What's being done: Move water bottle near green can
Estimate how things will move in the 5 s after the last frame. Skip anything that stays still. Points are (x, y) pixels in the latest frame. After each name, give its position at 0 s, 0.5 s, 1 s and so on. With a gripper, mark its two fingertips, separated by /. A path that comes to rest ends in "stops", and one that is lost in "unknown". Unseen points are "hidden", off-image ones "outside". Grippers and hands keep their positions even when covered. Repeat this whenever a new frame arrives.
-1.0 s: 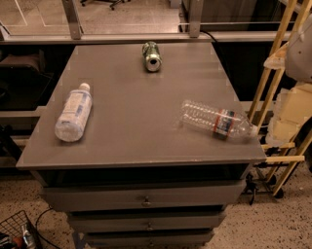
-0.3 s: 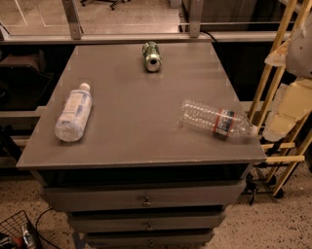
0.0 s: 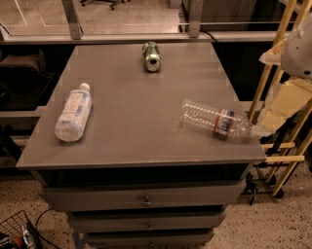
clear water bottle with red-edged label: (218, 120) (218, 120) (218, 120) (218, 120) (218, 120) (220, 117) (216, 104) (209, 83) (200, 79) (180, 70) (169, 65)
robot gripper with yellow fingers: (258, 133)/(261, 59) (238, 127)/(242, 61) (225, 127)/(232, 68) (216, 131)/(225, 78) (210, 134)/(219, 96) (213, 131)/(219, 105) (210, 119)/(216, 95) (204, 100)/(210, 73) (195, 95)/(202, 69) (176, 84)/(183, 62) (165, 78)/(171, 58)

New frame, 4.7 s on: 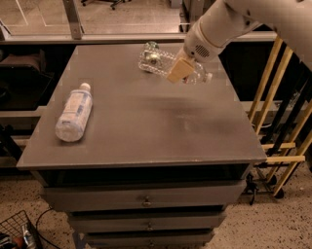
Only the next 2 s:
clear water bottle with red-edged label: (174, 67) (167, 64) (164, 64) (165, 67) (165, 70)
robot gripper with yellow fingers: (170, 80)/(176, 59) (163, 76)/(169, 57) (161, 76)/(166, 58) (161, 77)/(167, 59) (161, 78)/(167, 61)

